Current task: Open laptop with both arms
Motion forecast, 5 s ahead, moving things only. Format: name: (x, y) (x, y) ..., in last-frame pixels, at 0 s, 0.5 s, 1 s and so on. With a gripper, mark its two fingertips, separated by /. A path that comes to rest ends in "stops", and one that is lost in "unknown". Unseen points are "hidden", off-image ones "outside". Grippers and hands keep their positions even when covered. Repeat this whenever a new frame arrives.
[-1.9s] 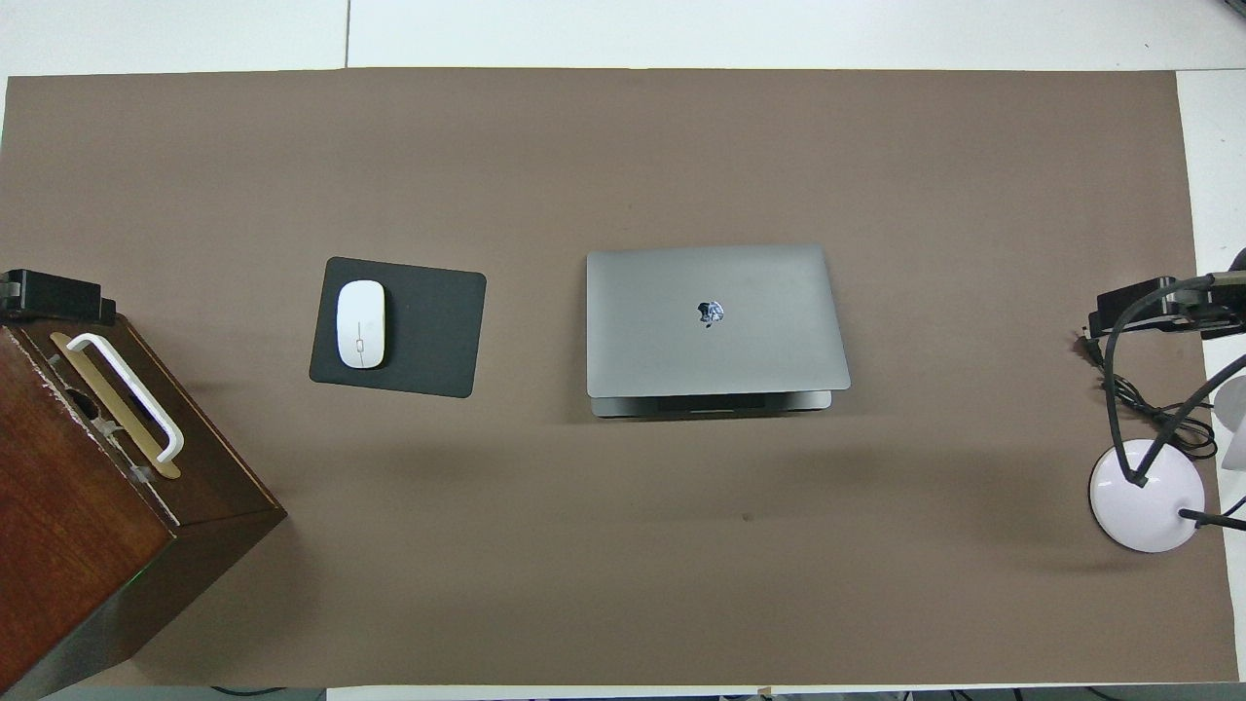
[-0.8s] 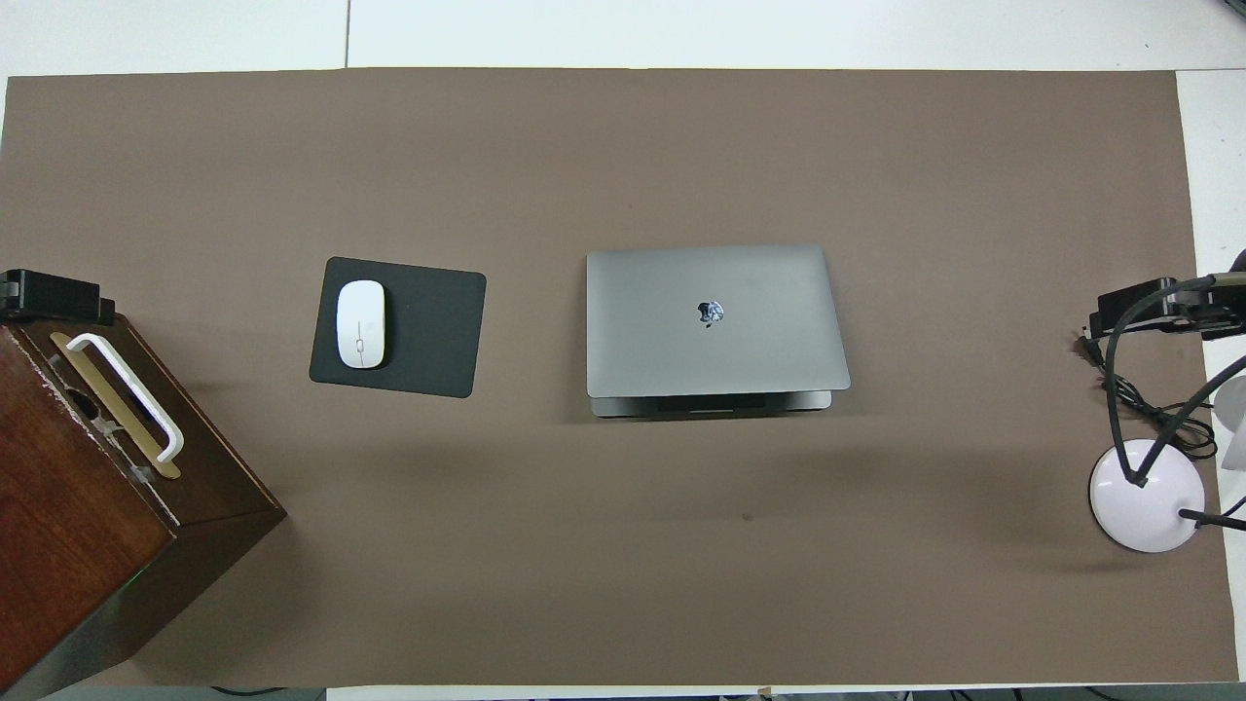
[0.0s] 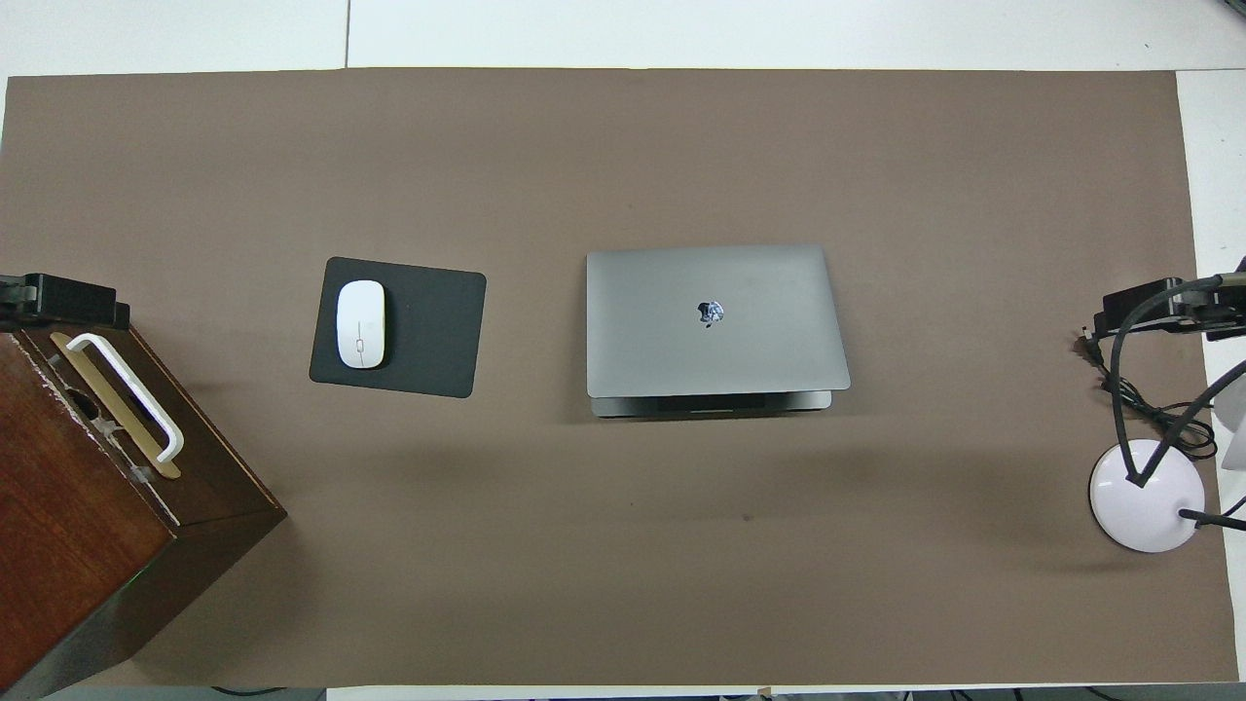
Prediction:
robot's left gripper: (116, 315)/(8, 317) (102, 314)/(40, 321) (67, 295)/(65, 295) (57, 257)/(55, 257) (131, 268)/(130, 268) (273, 350)/(272, 350) (354, 404)/(353, 403) (411, 418)/(411, 418) (476, 427)/(475, 426) (535, 431)/(535, 431) (575, 445)/(575, 445)
robot's right gripper: (1208, 327)/(1104, 325) (1208, 327)/(1104, 325) (1208, 327)/(1104, 325) (1203, 324)/(1100, 322) (1168, 313)/(1072, 307) (1087, 311)/(1007, 288) (938, 332)/(868, 308) (829, 367)/(774, 331) (779, 394)/(752, 342) (751, 421)/(739, 364) (745, 431)/(736, 373)

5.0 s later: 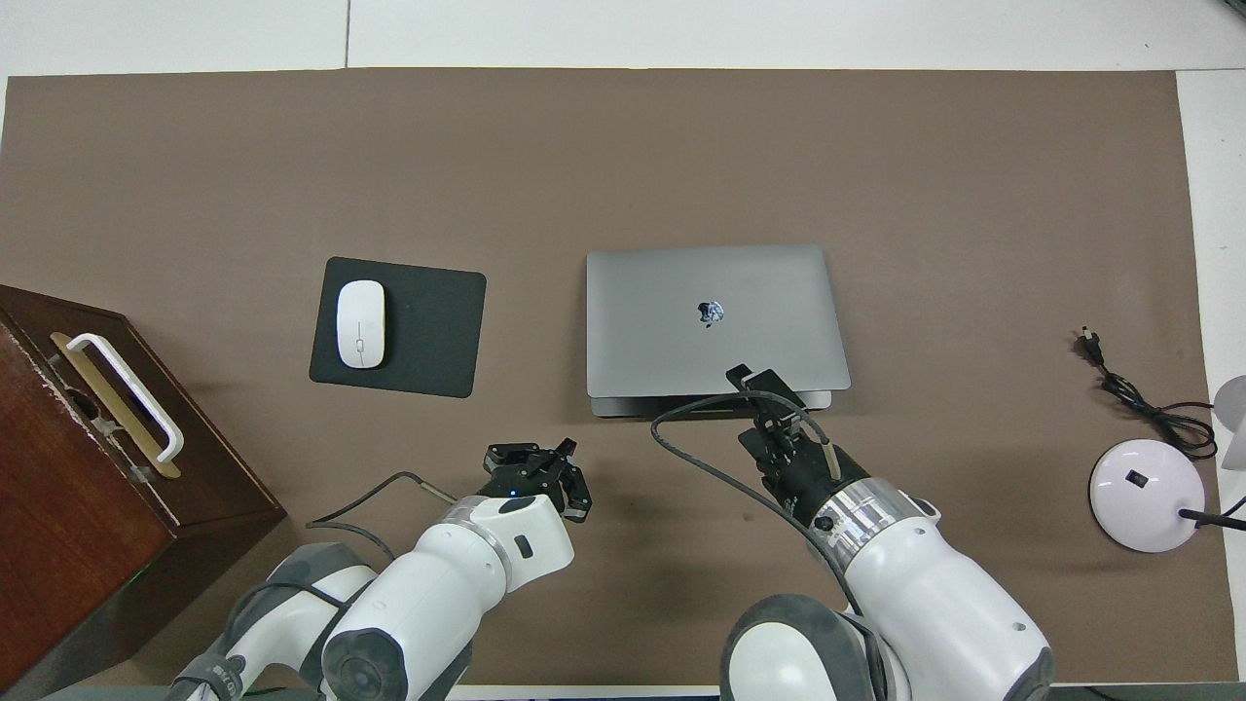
robot's left gripper: (571, 443)/(570, 443) (593, 448)/(592, 447) (600, 443)/(599, 443) (607, 425)/(607, 425) (606, 409)/(606, 409) (609, 402)/(608, 402) stops
robot's right gripper: (745, 430)/(735, 372) (748, 436)/(738, 379) (745, 440)/(732, 383) (740, 436)/(726, 380) (745, 413)/(730, 356) (745, 396)/(731, 339) (754, 387)/(741, 330) (749, 384)/(736, 327) (749, 384)/(735, 326) (756, 376)/(743, 318) (748, 361)/(736, 303)

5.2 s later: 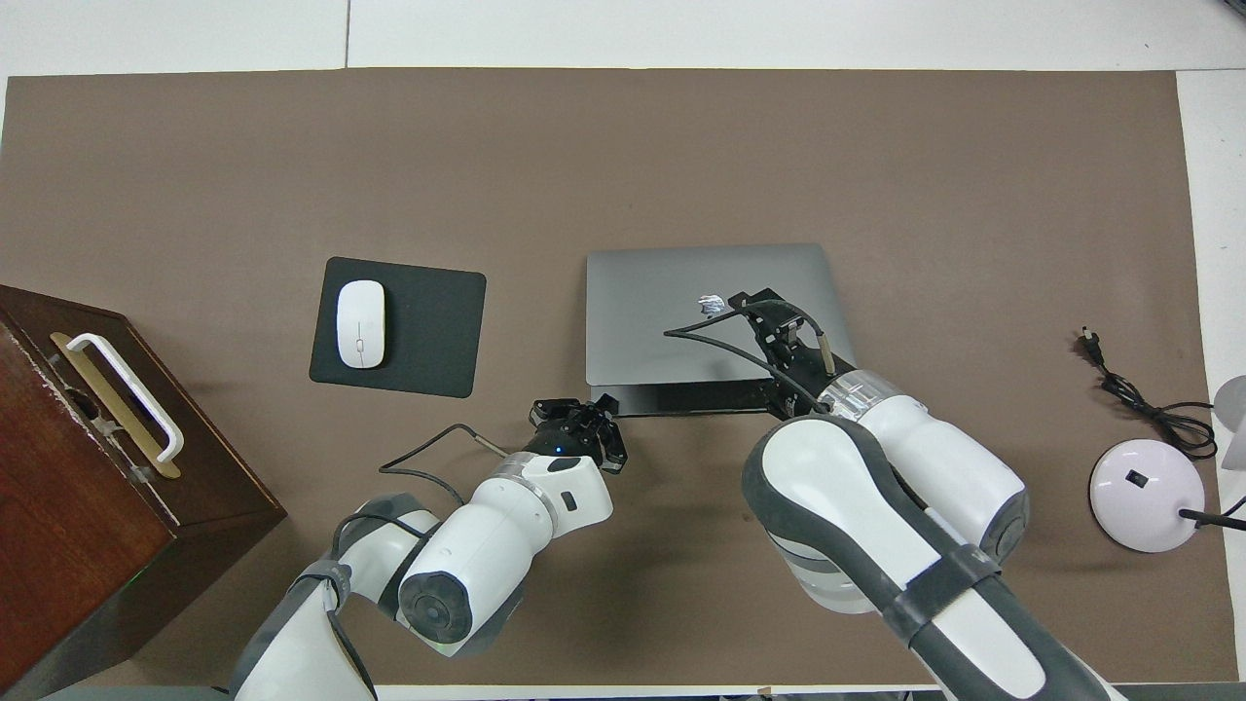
robot's right gripper: (747, 359)/(734, 300) (741, 348)/(730, 289) (741, 348)/(729, 288) (741, 342)/(723, 285) (737, 339)/(711, 286) (731, 343)/(703, 291) (727, 345)/(698, 294) (724, 348)/(693, 298) (736, 352)/(696, 303) (742, 346)/(700, 296) (753, 335)/(708, 286)

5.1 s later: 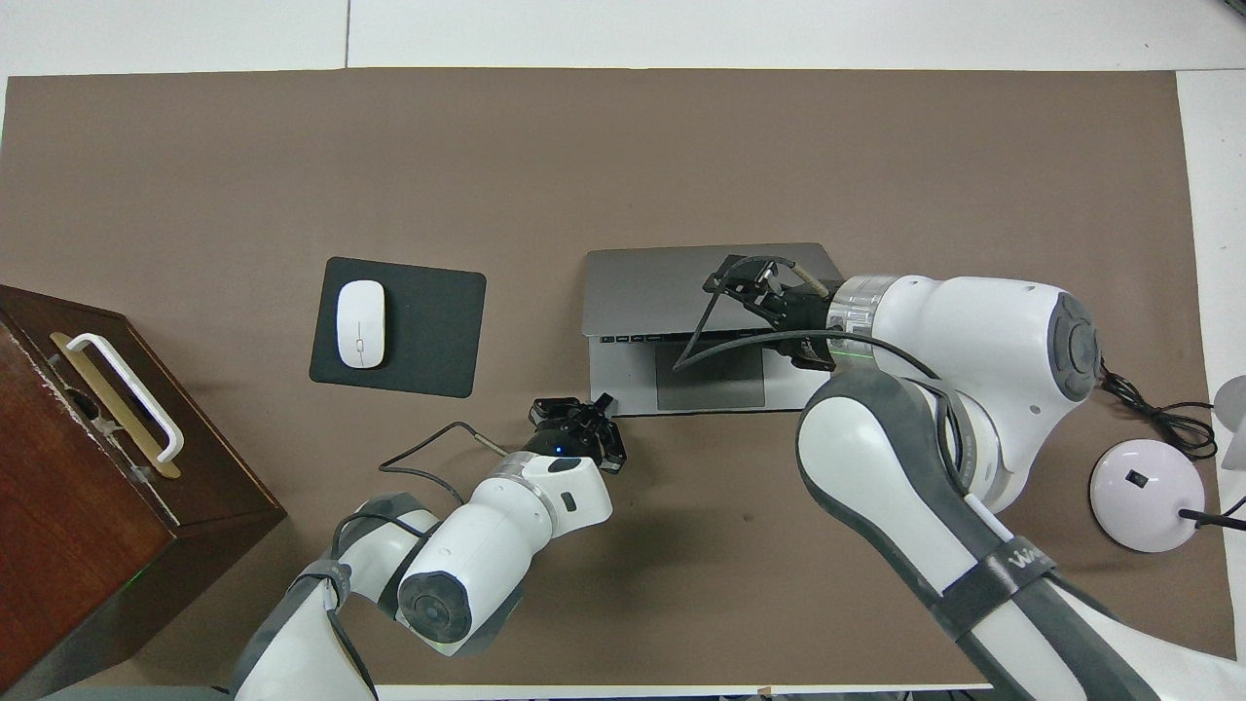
robot's left gripper: (607, 396)/(607, 396) (607, 396)/(607, 396) (607, 396)/(606, 396) (607, 396)/(606, 396) (607, 396)/(606, 396) (607, 396)/(606, 396) (607, 396)/(606, 396) (607, 396)/(606, 396) (607, 396)/(606, 396) (607, 396)/(606, 396) (584, 374)/(584, 374)
robot's right gripper: (755, 332)/(710, 283) (769, 315)/(722, 265) (790, 292)/(740, 241) (804, 271)/(752, 220) (824, 253)/(769, 203) (842, 237)/(784, 188) (856, 219)/(796, 171) (862, 211)/(802, 164) (877, 205)/(816, 162) (893, 189)/(830, 147) (943, 188)/(870, 163)

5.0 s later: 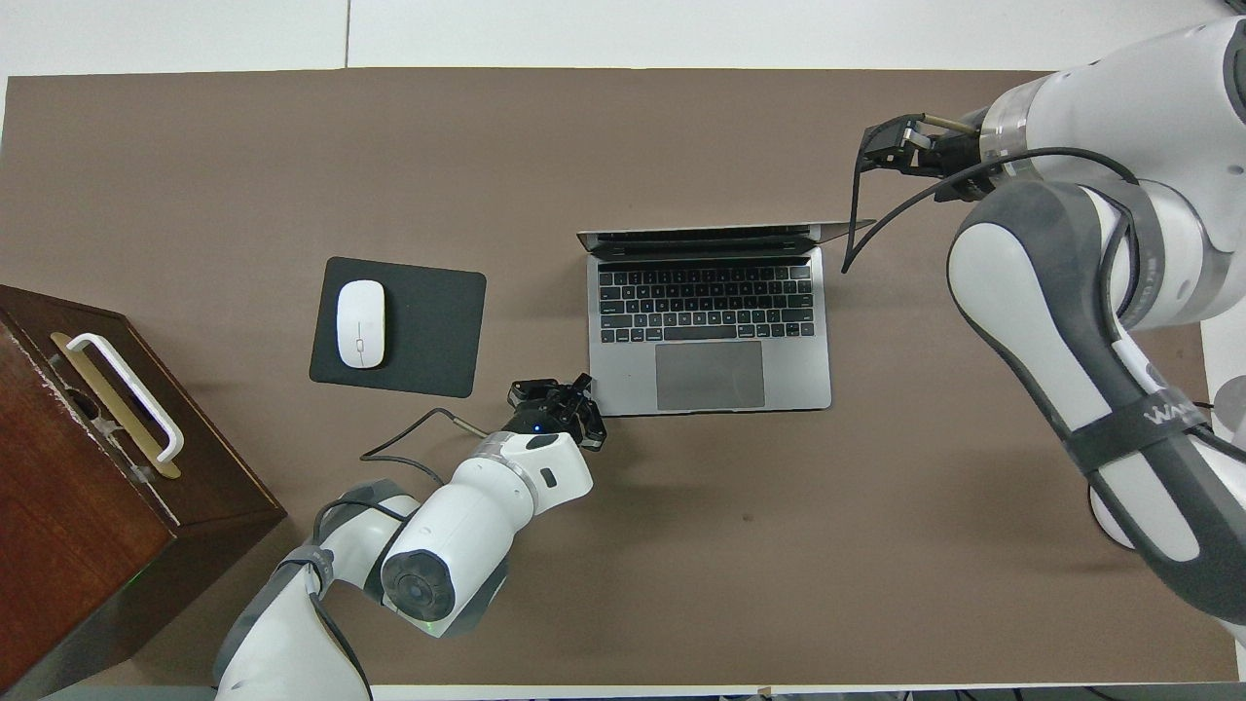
robot's left gripper: (585, 376)/(585, 375) (583, 355)/(582, 355) (563, 341)/(563, 341) (478, 298)/(477, 298) (312, 282)/(311, 282) (194, 277)/(134, 283) (147, 277)/(44, 292) (124, 289)/(22, 308) (131, 289)/(29, 306) (115, 293)/(3, 306) (119, 293)/(6, 304)
robot's right gripper: (939, 188)/(866, 162) (982, 186)/(900, 175) (1077, 191)/(982, 188) (1149, 216)/(1047, 212) (1160, 241)/(1063, 231) stops

